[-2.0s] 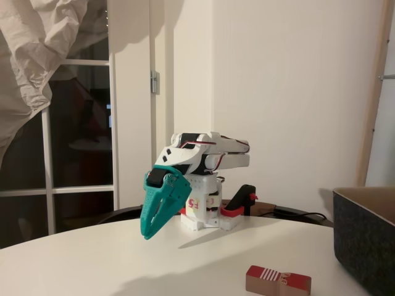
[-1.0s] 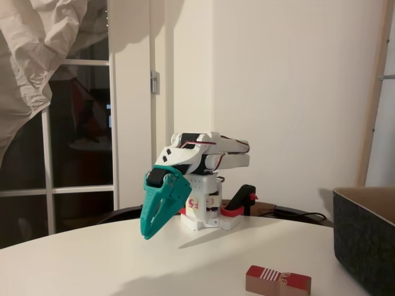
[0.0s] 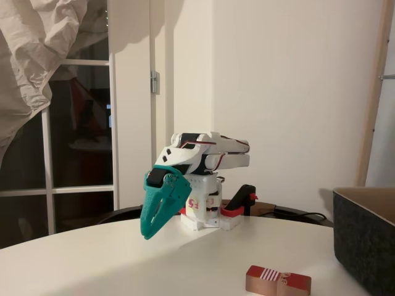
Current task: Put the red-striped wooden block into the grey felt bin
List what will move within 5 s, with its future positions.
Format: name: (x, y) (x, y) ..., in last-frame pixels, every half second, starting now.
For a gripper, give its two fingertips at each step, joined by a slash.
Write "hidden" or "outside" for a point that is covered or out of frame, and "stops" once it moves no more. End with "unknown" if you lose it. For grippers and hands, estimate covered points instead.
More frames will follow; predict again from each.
gripper: (119, 204)/(119, 204) (119, 204)/(119, 204) (119, 204)/(119, 204) (119, 204)/(119, 204) (119, 201)/(119, 201) (121, 130)/(121, 130) (134, 87)/(133, 86) (192, 148)/(179, 135) (251, 213)/(233, 201) (311, 242)/(326, 245) (328, 277)/(351, 290)

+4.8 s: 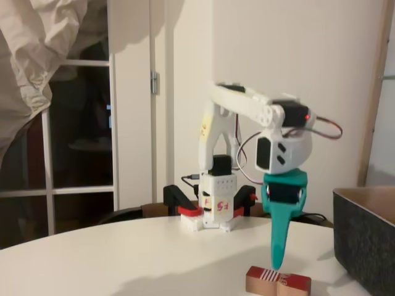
red-striped wooden block: (278, 282) (278, 282) (279, 282) (279, 282) (279, 282) (272, 281) (265, 275) (257, 240) (317, 168) (371, 155) hidden
gripper: (323, 266)/(344, 276) (332, 292)/outside outside outside outside outside outside (289, 242)/(285, 240) (332, 114)/(327, 102) outside outside

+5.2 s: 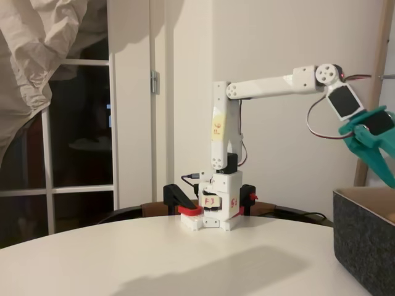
gripper: outside outside (303, 115)/(301, 97) (133, 113)/(122, 104) (135, 174)/(135, 174) (126, 206)/(126, 206) (127, 209)/(127, 209) stops

